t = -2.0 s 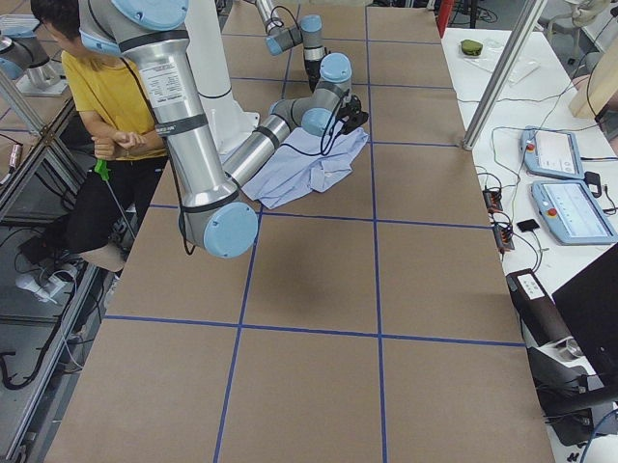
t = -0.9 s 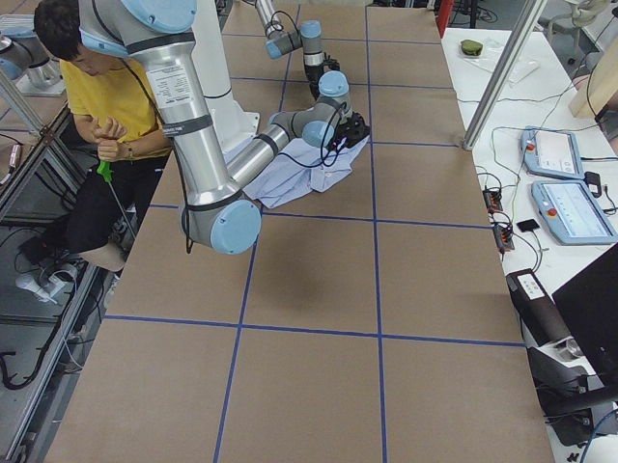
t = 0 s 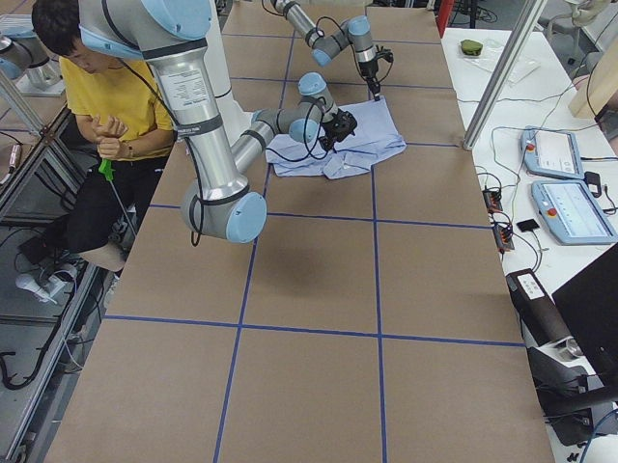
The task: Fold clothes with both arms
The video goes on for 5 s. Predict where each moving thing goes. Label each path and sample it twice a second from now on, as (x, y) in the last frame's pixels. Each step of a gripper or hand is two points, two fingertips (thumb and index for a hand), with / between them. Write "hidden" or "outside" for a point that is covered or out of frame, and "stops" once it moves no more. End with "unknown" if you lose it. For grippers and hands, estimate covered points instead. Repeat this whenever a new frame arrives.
hand on the left: (111, 118)/(127, 128) (115, 120)/(128, 127) (119, 122)/(130, 126) (117, 119)/(131, 124) (115, 116)/(132, 122) (114, 115)/(133, 121) (114, 114)/(134, 121) (117, 112)/(135, 121) (121, 109)/(136, 120) (130, 105)/(139, 113) (130, 118)/(134, 125)
robot's left gripper: (375, 101)/(375, 101) (396, 107)/(396, 107) (404, 98)/(405, 100) (399, 80)/(401, 84) (398, 79)/(400, 83) (398, 79)/(400, 83) (398, 79)/(400, 82) (398, 79)/(400, 83) (398, 78)/(400, 82) (396, 77)/(398, 80) (393, 75)/(394, 78)
robot's right gripper: (352, 136)/(336, 152) (352, 131)/(339, 149) (341, 137)/(333, 154) (330, 137)/(329, 152) (317, 135)/(319, 149) (304, 140)/(308, 152) (298, 145)/(303, 155) (300, 153)/(306, 164) (300, 163)/(306, 174) (311, 153)/(316, 164) (318, 147)/(324, 158)

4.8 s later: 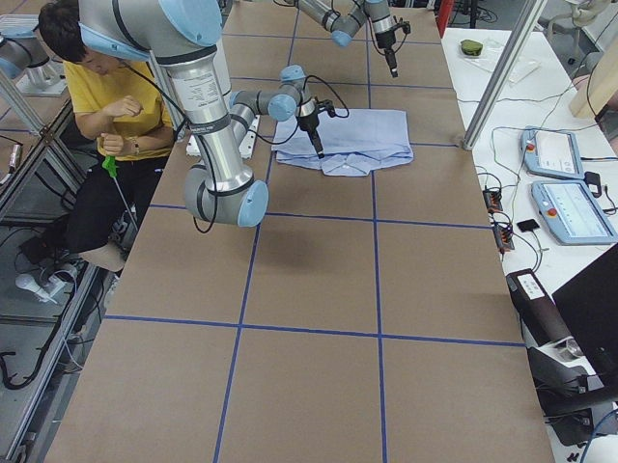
hand on the left: (135, 102)/(141, 109) (124, 134)/(126, 142) (113, 167)/(111, 176) (88, 189)/(85, 199) (82, 196)/(79, 206) (98, 195)/(92, 201) (102, 194)/(96, 200) (102, 193)/(97, 199) (102, 193)/(97, 198) (102, 193)/(97, 199) (103, 197)/(91, 205)
robot's right gripper: (316, 147)/(322, 158) (319, 150)/(325, 161) (325, 158)/(331, 168) (326, 162)/(334, 173) (322, 150)/(323, 163) (306, 138)/(294, 152) (297, 139)/(282, 150) (292, 145)/(277, 154) stops

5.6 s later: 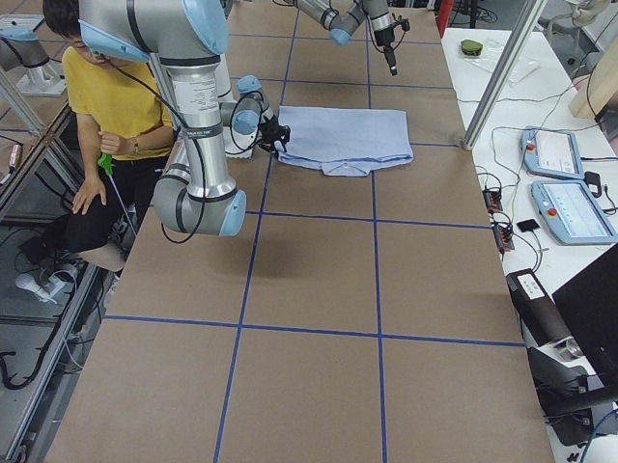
hand on the left: (104, 203)/(83, 213) (105, 203)/(83, 213) (105, 203)/(83, 213) (105, 203)/(83, 213) (105, 202)/(83, 213) (104, 202)/(83, 212) (104, 202)/(83, 211) (101, 200)/(82, 207) (98, 194)/(83, 200) (103, 174)/(93, 181) (108, 155)/(103, 163)
robot's left gripper: (393, 73)/(395, 76) (393, 73)/(394, 76) (380, 74)/(384, 76) (342, 87)/(348, 87) (302, 99)/(308, 100) (284, 108)/(290, 109) (282, 111)/(284, 111) (282, 108)/(282, 108) (279, 89)/(279, 89) (276, 73)/(276, 73) (285, 76)/(285, 76)
robot's right gripper: (286, 152)/(279, 155) (282, 152)/(282, 152) (282, 150)/(282, 150) (283, 149)/(282, 150) (283, 149)/(283, 149) (283, 147)/(283, 147) (283, 147)/(283, 147) (284, 147)/(283, 147) (284, 134)/(283, 134) (281, 122)/(280, 122) (291, 118)/(291, 118)

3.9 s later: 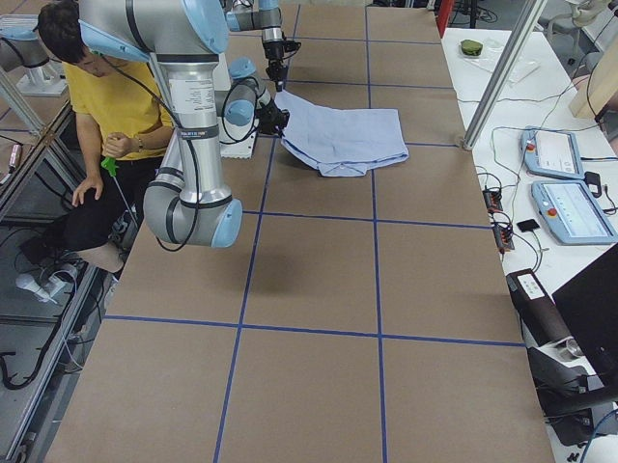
light blue shirt: (341, 138) (338, 138) (336, 137) (339, 136) (344, 136) (349, 135) (353, 136) (357, 136) stops
hand on the left: (98, 198)/(81, 204) (102, 179)/(91, 185) (107, 159)/(101, 167) (108, 153)/(104, 161) (107, 152)/(104, 161) (107, 151)/(103, 161) (106, 151)/(103, 161) (105, 150)/(102, 161) (105, 150)/(101, 160) outside outside
robot's left gripper: (280, 94)/(280, 94) (276, 75)/(276, 75) (279, 75)/(279, 75) (310, 74)/(310, 74) (336, 80)/(336, 80) (356, 84)/(356, 84) (370, 92)/(371, 92) (380, 93)/(382, 93) (385, 82)/(391, 84) (388, 60)/(389, 65) (389, 31)/(384, 37)
robot's right gripper: (283, 138)/(283, 138) (282, 124)/(282, 124) (284, 117)/(283, 117) (320, 120)/(320, 120) (346, 124)/(346, 124) (371, 125)/(370, 126) (385, 134)/(385, 134) (400, 135)/(389, 142) (415, 136)/(397, 150) (418, 161)/(405, 179) (403, 198)/(399, 221)

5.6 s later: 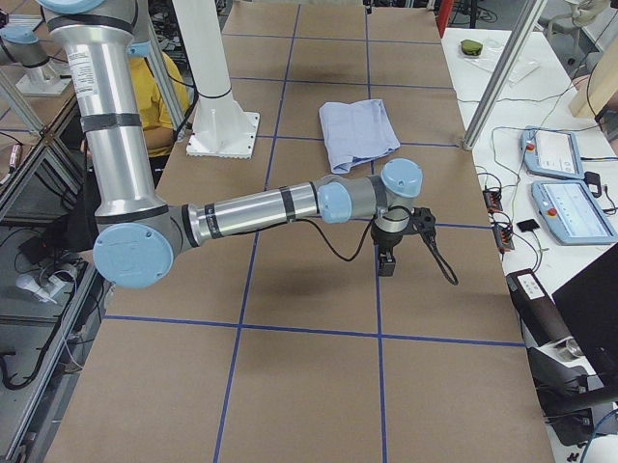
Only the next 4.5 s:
robot's left gripper: (377, 10)/(369, 16) (377, 0)/(369, 8) outside/(367, 5) outside/(365, 4) outside/(363, 5) outside/(363, 4) outside stops
robot's right gripper: (377, 245)/(381, 273) (365, 257)/(368, 288) (366, 254)/(369, 285) (367, 249)/(370, 280) (364, 253)/(367, 283) (361, 256)/(365, 286) (348, 262)/(350, 293) (350, 266)/(352, 296) stops

